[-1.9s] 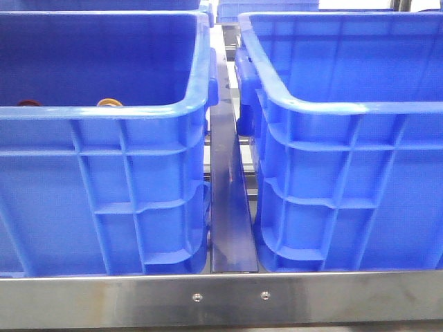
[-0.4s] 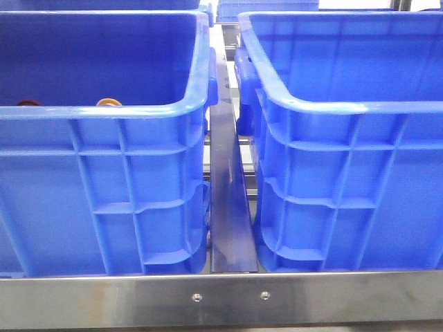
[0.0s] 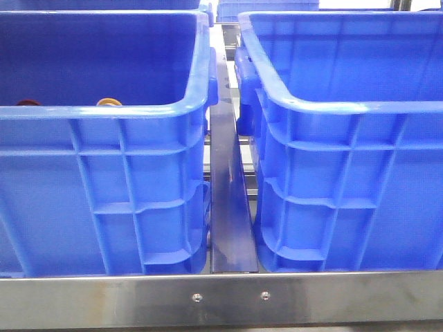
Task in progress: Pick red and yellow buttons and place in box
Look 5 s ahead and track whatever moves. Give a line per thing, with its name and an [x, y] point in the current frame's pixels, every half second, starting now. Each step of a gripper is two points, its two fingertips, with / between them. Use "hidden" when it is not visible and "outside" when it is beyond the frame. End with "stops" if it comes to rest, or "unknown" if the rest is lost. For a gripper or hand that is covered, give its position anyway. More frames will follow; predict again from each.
red mushroom push button: [26, 119] [26, 119] [26, 119] [29, 116] [17, 53] [6, 14] hidden hidden hidden hidden hidden
left gripper: outside outside [0, 119]/[37, 113] [7, 136]/[30, 133] [2, 83]/[19, 79] [0, 48]/[10, 44] outside outside outside outside outside

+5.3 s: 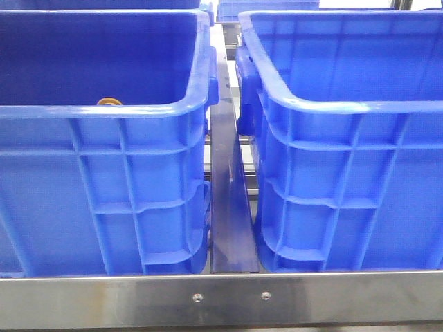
red mushroom push button: hidden hidden hidden hidden hidden hidden [320, 12] [348, 63] [352, 87] [353, 102] [356, 105]
right gripper: outside outside outside outside outside outside outside [333, 55]/[364, 58] [332, 71]/[362, 74] [329, 89]/[363, 93] [328, 83]/[376, 89]

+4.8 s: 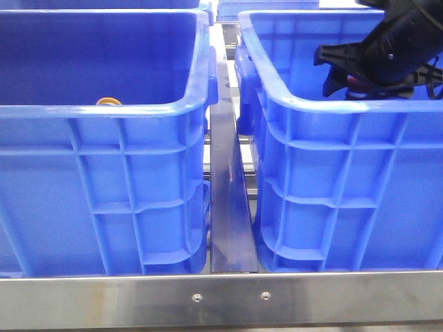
yellow push button: [105, 118] [105, 118] [105, 118] [105, 118] [105, 118] [105, 118] [105, 118] [105, 118] [106, 118] [110, 56] [151, 31]
left gripper: outside outside outside outside outside outside [34, 103]/[95, 97] [52, 134]/[110, 130] [78, 139]/[106, 136] [90, 89]/[111, 81] [131, 64]/[153, 52]
right gripper: [325, 94]/[374, 99] [332, 65]/[380, 73] [361, 16]/[412, 30] outside outside outside outside outside outside outside outside

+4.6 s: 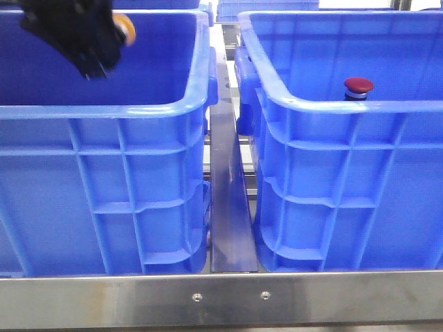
yellow push button: [111, 40] [161, 28] [212, 17] [212, 16] [212, 16] [212, 16] [299, 4] [416, 36] [441, 78] [442, 98] hidden
left gripper: [91, 76]/[112, 66] [141, 61]/[163, 49] [190, 46]/[215, 31] [190, 46]/[215, 31] [190, 46]/[215, 31] [190, 46]/[215, 30] [172, 30]/[221, 30] [167, 26]/[223, 30] [171, 20]/[228, 22] [173, 17]/[230, 19] [173, 17]/[230, 19]
right gripper: outside outside outside outside [244, 0]/[248, 14] [240, 0]/[243, 3] outside outside [442, 72]/[442, 77] [434, 83]/[442, 88] [425, 81]/[442, 87]

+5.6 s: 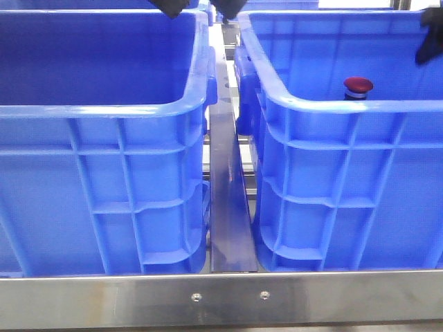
left gripper: [173, 17]/[230, 19] [132, 12]/[152, 9] outside outside outside outside outside outside outside outside outside

